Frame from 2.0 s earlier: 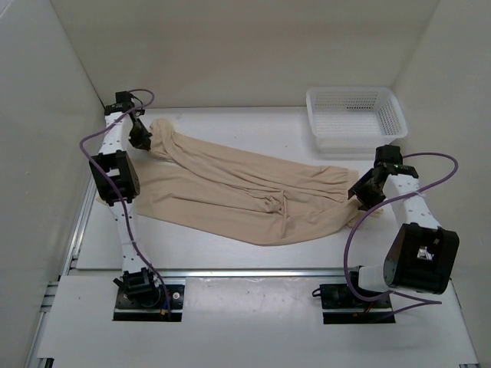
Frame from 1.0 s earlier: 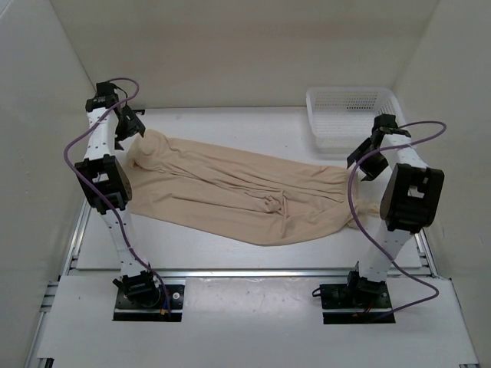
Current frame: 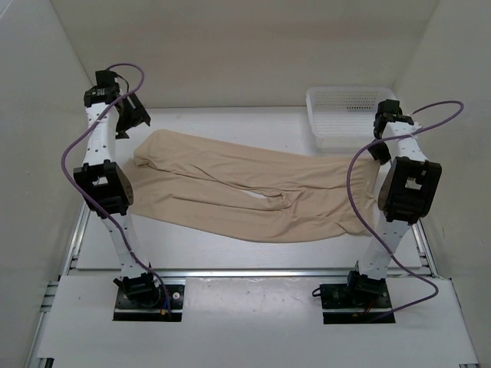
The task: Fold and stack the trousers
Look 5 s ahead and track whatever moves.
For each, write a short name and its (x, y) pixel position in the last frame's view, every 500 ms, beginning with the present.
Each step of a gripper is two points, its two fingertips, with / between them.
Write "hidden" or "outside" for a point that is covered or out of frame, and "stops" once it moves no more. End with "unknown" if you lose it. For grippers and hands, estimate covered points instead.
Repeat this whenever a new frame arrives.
robot's left gripper: (130, 136)/(149, 125) (155, 150)/(172, 142) (156, 159)/(172, 152) (165, 144)/(181, 133) (134, 132)/(152, 118) (118, 212)/(131, 197) (130, 203)/(130, 202) (122, 177)/(122, 177) (123, 173)/(123, 173) (122, 167)/(122, 167) (101, 169)/(101, 169)
robot's right gripper: (379, 160)/(384, 164) (379, 172)/(379, 172) (357, 177)/(359, 179) (352, 171)/(364, 181) (361, 178)/(371, 187) (349, 212)/(359, 222) (348, 212)/(360, 224) (354, 218)/(362, 230) (351, 222)/(355, 229) (367, 217)/(367, 217) (377, 227)/(377, 227)

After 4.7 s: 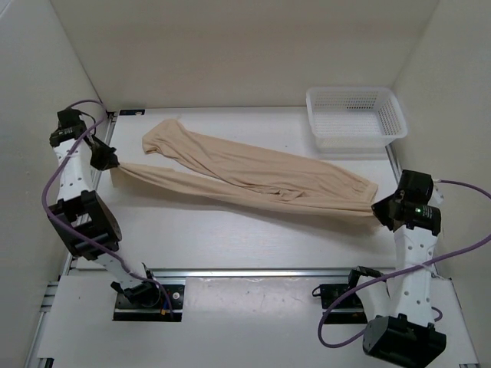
beige trousers: (252, 179) (246, 189) (255, 177) (260, 170) (268, 174) (269, 174) (269, 174) (268, 173) (266, 166) (260, 170) (252, 175)
robot's left gripper: (116, 164)/(116, 164) (102, 167)/(102, 167) (122, 132)/(122, 132) (148, 114)/(148, 114) (159, 110)/(173, 96) (126, 129)/(139, 116) (148, 148)/(163, 136) (157, 143)/(157, 143) (148, 141)/(148, 141) (135, 148)/(135, 148) (116, 136)/(116, 136)
robot's right gripper: (377, 213)/(377, 213) (384, 227)/(384, 227) (390, 211)/(390, 211) (396, 191)/(396, 191) (391, 174)/(403, 191) (373, 185)/(388, 204) (361, 201)/(374, 221) (359, 211)/(367, 226) (372, 198)/(372, 198) (379, 195)/(379, 195) (381, 203)/(381, 203)

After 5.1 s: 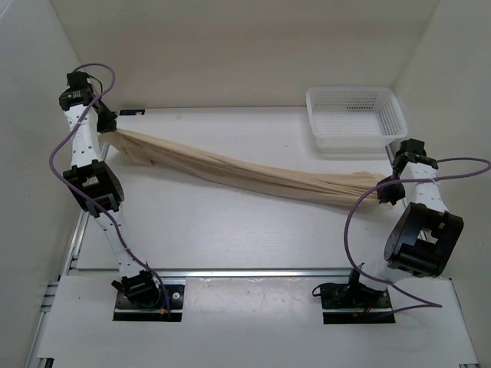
beige trousers: (250, 176) (255, 193) (255, 193) (255, 193) (243, 192) (247, 195) (272, 203) stops
robot's left gripper: (113, 129)/(113, 129) (106, 169)/(124, 155) (119, 188)/(137, 173) (131, 195)/(139, 188) (119, 171)/(119, 171) (150, 133)/(150, 133) (226, 196)/(248, 200) (234, 183)/(255, 184) (234, 191)/(246, 190) (251, 180)/(251, 180) (270, 171)/(286, 170)
robot's right gripper: (382, 202)/(382, 202) (389, 206)/(399, 224) (382, 169)/(397, 187) (378, 168)/(393, 185) (376, 167)/(391, 184) (377, 165)/(392, 183) (372, 175)/(387, 193) (365, 179)/(381, 196) (364, 180)/(380, 197) (363, 181)/(379, 197) (361, 184)/(378, 200)

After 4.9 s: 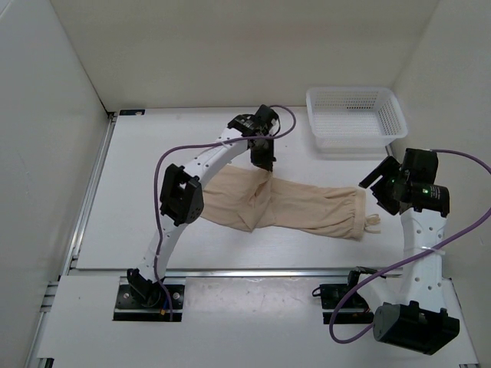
robot's left gripper: (271, 170)/(273, 170) (263, 185)/(266, 185) (240, 208)/(259, 207) (252, 213)/(252, 213) (283, 214)/(289, 215) (245, 207)/(268, 206) (248, 219)/(257, 218) (268, 215)/(268, 215) (282, 208)/(287, 209) (276, 187)/(276, 187) (282, 194)/(282, 194)

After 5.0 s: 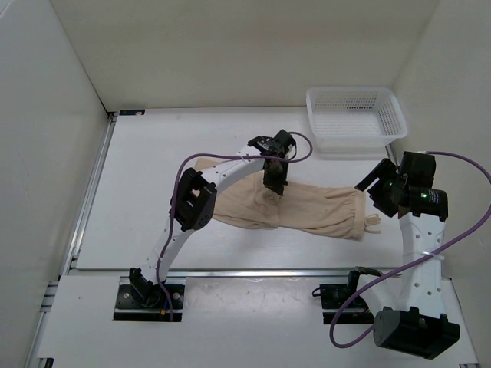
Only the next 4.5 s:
beige trousers: (272, 202) (272, 202) (272, 202) (260, 200) (220, 192) (207, 189) (224, 194) (233, 198) stops
robot's left gripper: (282, 194)/(282, 194) (228, 148)/(232, 147) (181, 188)/(198, 180) (193, 189)/(193, 189) (148, 160)/(148, 160) (184, 143)/(184, 143) (254, 182)/(277, 181) (245, 189)/(245, 189) (190, 187)/(190, 187) (193, 203)/(193, 203)
robot's right gripper: (357, 186)/(374, 202) (357, 186)/(373, 202) (356, 186)/(372, 202) (355, 186)/(372, 202) (355, 186)/(372, 202) (356, 186)/(372, 202) (355, 187)/(372, 203) (347, 191)/(361, 203) (273, 198)/(278, 199) (250, 217)/(254, 217)

